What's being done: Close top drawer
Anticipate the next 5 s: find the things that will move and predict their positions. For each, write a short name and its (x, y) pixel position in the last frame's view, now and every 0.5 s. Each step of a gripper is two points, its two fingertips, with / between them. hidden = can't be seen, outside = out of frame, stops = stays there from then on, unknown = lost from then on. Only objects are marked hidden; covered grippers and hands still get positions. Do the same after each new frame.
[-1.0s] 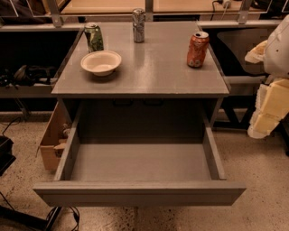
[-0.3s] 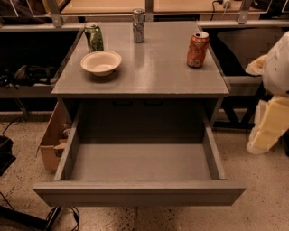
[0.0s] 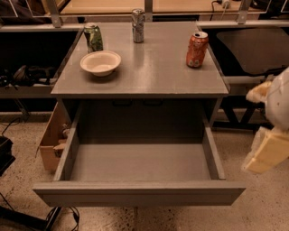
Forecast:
gray top drawer: (140, 154) (140, 154) (140, 154) (140, 154) (140, 154) (140, 154) (140, 152) (139, 148) (140, 143) (140, 138) (140, 133)
white gripper with yellow fingers: (247, 97)/(246, 169) (233, 149)/(231, 182) (220, 199)/(219, 204) (213, 221)/(212, 226) (205, 219)/(204, 224) (195, 206)/(194, 211) (191, 201)/(190, 206) (186, 193)/(185, 198) (185, 191)/(184, 195) (183, 185)/(182, 189) (182, 177)/(181, 181)

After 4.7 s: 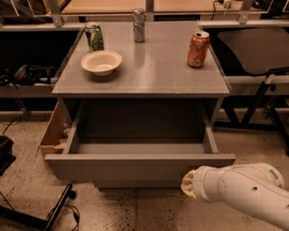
gray top drawer: (140, 136) (140, 132) (140, 127) (140, 122) (140, 118) (140, 115) (140, 113) (140, 111) stops
white gripper with yellow fingers: (182, 183)/(182, 187) (182, 174)/(181, 178) (181, 165)/(180, 169) (179, 156)/(178, 160) (177, 148)/(177, 152) (177, 142)/(176, 146) (176, 136)/(175, 140) (175, 132)/(174, 136) (174, 131)/(173, 141) (174, 130)/(173, 146) (174, 129)/(173, 148)

